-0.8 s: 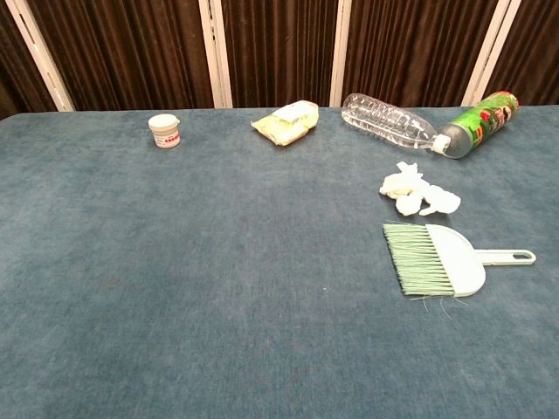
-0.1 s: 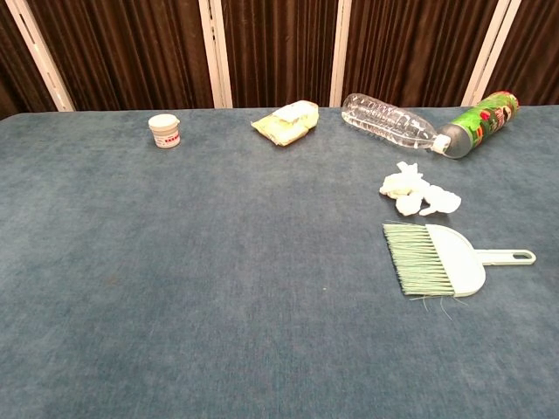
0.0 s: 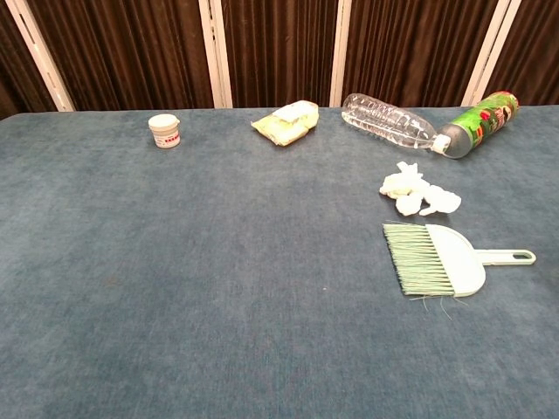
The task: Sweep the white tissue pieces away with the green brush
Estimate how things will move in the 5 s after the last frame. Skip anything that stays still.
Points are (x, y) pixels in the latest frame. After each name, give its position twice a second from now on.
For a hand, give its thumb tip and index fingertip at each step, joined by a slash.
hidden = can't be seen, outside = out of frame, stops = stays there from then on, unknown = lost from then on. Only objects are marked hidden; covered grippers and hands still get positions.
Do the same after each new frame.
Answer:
green hand brush: (444, 259) (444, 259) (444, 260) (446, 261) (434, 247) (418, 200) (405, 184) (403, 190) (466, 169) (511, 139) (430, 145)
large white tissue piece: (441, 200) (441, 200) (441, 200) (441, 200) (441, 200) (441, 200) (441, 200) (441, 200) (464, 201) (473, 198) (473, 198)
small white tissue piece: (408, 204) (408, 204) (408, 204) (408, 204) (408, 204) hidden hidden hidden (427, 203) (449, 199) (450, 200)
small white tissue piece: (411, 177) (411, 177) (411, 177) (411, 177) (411, 177) (411, 177) hidden hidden hidden (452, 166) (454, 167)
small white tissue piece: (396, 185) (396, 185) (396, 185) (396, 185) (396, 185) hidden hidden hidden (428, 177) (438, 181) (440, 181)
right robot hand: outside (537, 264)/(518, 231) (520, 271)/(507, 244) (511, 276)/(505, 253) (500, 250)/(496, 230) (486, 196)/(484, 175) (471, 172)/(467, 153) (461, 176)/(459, 161) (534, 157)/(530, 141) outside (471, 120)/(466, 104)

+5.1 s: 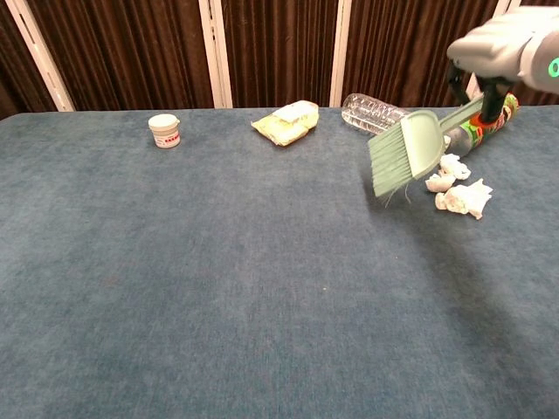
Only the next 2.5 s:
green hand brush: (414, 146) (438, 182) (513, 161) (518, 153) (477, 184) (411, 238)
large white tissue piece: (473, 198) (473, 198) (499, 209) (516, 205) (527, 203) (527, 203)
small white tissue piece: (450, 200) (450, 200) (491, 202) (532, 219) (556, 231) (555, 236)
small white tissue piece: (454, 167) hidden (464, 159) (471, 161) (478, 163) (481, 165)
small white tissue piece: (440, 182) hidden (470, 176) (496, 179) (512, 181) (512, 181)
right robot hand: (471, 120)/(466, 104) (498, 164)/(493, 149) outside outside outside (482, 216)/(476, 196)

